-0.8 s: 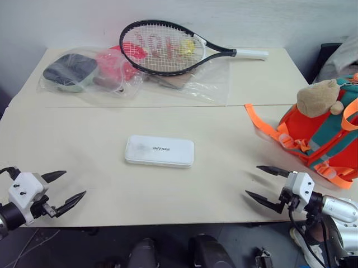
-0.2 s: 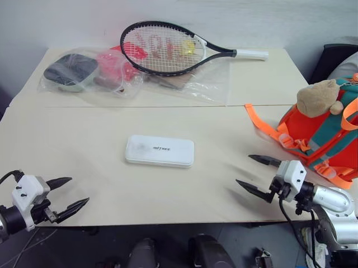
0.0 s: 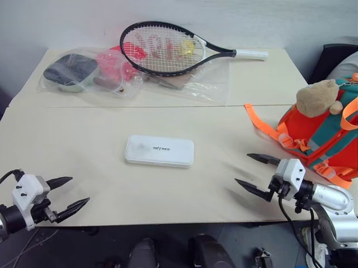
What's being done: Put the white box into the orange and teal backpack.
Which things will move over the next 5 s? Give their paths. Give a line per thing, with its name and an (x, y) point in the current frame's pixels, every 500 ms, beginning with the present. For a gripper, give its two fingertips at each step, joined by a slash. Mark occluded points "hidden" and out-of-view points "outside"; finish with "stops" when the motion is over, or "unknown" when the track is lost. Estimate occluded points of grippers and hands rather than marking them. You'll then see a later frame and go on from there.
white box: (160, 151) (160, 151) (160, 151) (168, 159) (173, 166) (170, 166) (170, 166) (166, 158) (160, 161) (136, 144) (114, 133)
orange and teal backpack: (331, 132) (331, 132) (331, 132) (331, 132) (331, 132) (331, 132) (331, 132) (331, 132) (331, 132) (296, 125) (255, 126)
tan plush keychain: (319, 98) (319, 98) (319, 98) (319, 98) (321, 99) (326, 101) (326, 101) (324, 100) (321, 98) (260, 97) (208, 111)
left gripper: (73, 178)/(90, 198) (98, 145)/(102, 147) (127, 146)/(128, 149) (124, 161)/(122, 164) (127, 171)/(124, 174) (154, 163)/(150, 169) (156, 164)/(152, 167) (151, 162)/(147, 158) (147, 166)/(142, 161) (125, 149)/(121, 147) (105, 139)/(102, 138)
right gripper: (247, 155)/(234, 178) (205, 161)/(205, 164) (194, 150)/(194, 152) (203, 155)/(203, 158) (210, 160)/(210, 162) (204, 159)/(204, 161) (222, 156)/(220, 161) (323, 165)/(293, 174) (337, 133)/(313, 135) (261, 131)/(249, 134) (214, 145)/(211, 150)

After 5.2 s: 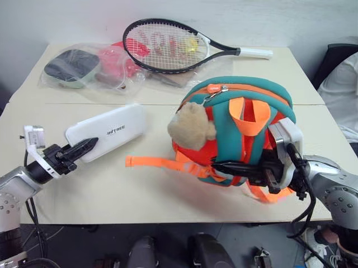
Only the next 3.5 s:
white box: (106, 132) (136, 114) (171, 128) hidden hidden hidden hidden hidden
orange and teal backpack: (234, 130) (237, 129) (240, 128) (239, 129) (235, 131) (237, 129) (237, 127) (227, 126)
tan plush keychain: (191, 126) (200, 130) (206, 136) (205, 134) (205, 143) (200, 135) (206, 130) (145, 114)
left gripper: (98, 138)/(96, 138) (122, 125)/(118, 124) (154, 137)/(151, 126) (219, 130)/(217, 116) (206, 138)/(207, 112) (185, 159)/(190, 119) (198, 139)/(197, 121) (139, 119)/(138, 110)
right gripper: (214, 161)/(211, 165) (219, 155)/(217, 159) (221, 155)/(219, 158) (220, 157)/(218, 160) (218, 157)/(216, 160) (216, 156)/(214, 159) (215, 154)/(213, 157) (215, 152)/(213, 156)

